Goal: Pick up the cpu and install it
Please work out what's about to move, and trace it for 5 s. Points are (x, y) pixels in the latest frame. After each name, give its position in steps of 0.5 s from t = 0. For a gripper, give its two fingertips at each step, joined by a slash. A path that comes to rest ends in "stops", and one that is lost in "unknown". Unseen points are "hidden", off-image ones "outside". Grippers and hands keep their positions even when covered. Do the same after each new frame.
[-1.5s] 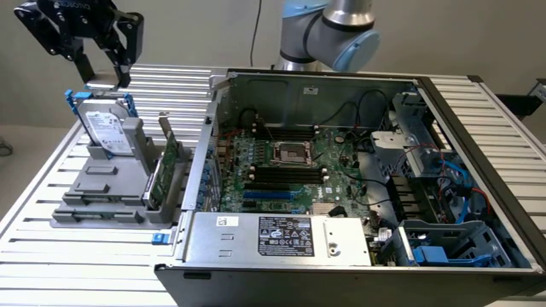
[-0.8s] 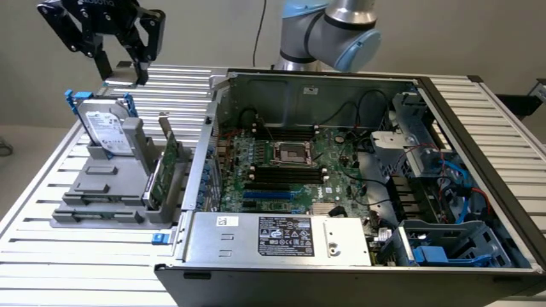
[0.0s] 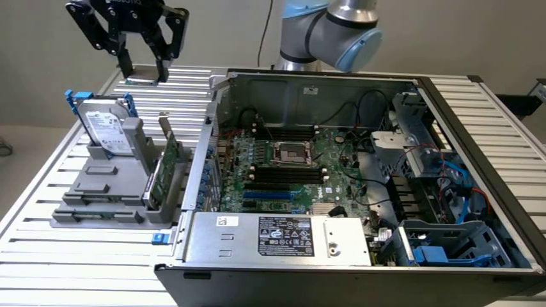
silver square CPU: (143, 76) (155, 74) (166, 73) (177, 72) (189, 70) (200, 69) (212, 68) (226, 69) (239, 69) (253, 70) (267, 73)
gripper: (162, 78)/(131, 75) (174, 76)/(143, 73) (185, 75)/(154, 72) (195, 74)/(165, 71) (205, 73)/(176, 70) (217, 72)/(187, 69) (227, 71)/(198, 67) (239, 70)/(210, 67) (253, 70)/(225, 67) (267, 72)/(239, 69) (279, 75)/(252, 72)

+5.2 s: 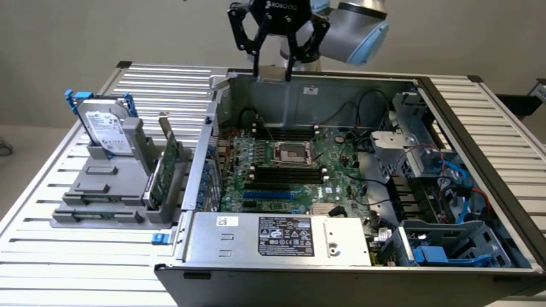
silver square CPU: (272, 74) (284, 78) (294, 81) (295, 83) (296, 85) (296, 88) (297, 92) (298, 93) (299, 94) (299, 98) (299, 101)
gripper: (284, 77)/(257, 73) (297, 80)/(270, 77) (306, 83)/(280, 80) (307, 85)/(282, 82) (308, 87)/(283, 85) (307, 91)/(283, 88) (307, 95)/(283, 92) (309, 96)/(285, 93) (310, 96)/(287, 93) (310, 100)/(287, 97) (310, 103)/(287, 101)

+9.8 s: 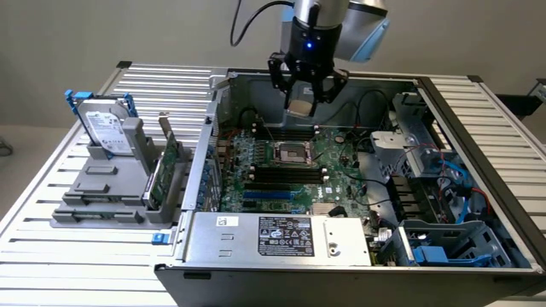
silver square CPU: (299, 109) (299, 110) (299, 111) (299, 112) (300, 114) (300, 115) (300, 116) (300, 117) stops
gripper: (311, 112)/(289, 106) (311, 113)/(289, 106) (311, 115)/(290, 106) (311, 117)/(292, 107) (310, 119)/(293, 108) (310, 121)/(295, 109) (309, 123)/(296, 109) (309, 124)/(297, 110) (308, 126)/(298, 112) stops

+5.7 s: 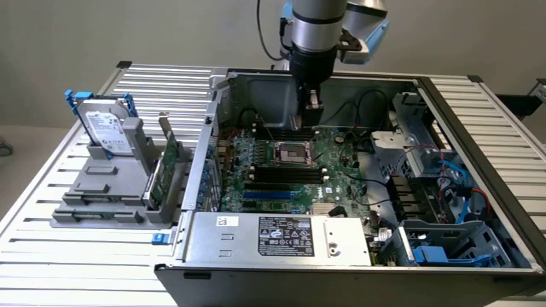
silver square CPU: (301, 123) (300, 126) (298, 128) (297, 131) (296, 134) (295, 137) (294, 140) (294, 144) (293, 146) stops
gripper: (306, 131)/(302, 115) (305, 132)/(303, 116) (303, 132)/(303, 117) (300, 133)/(301, 118) (296, 137)/(297, 122) (295, 141)/(296, 126) (295, 145)/(296, 129) (296, 147)/(297, 132) (295, 150)/(295, 134) stops

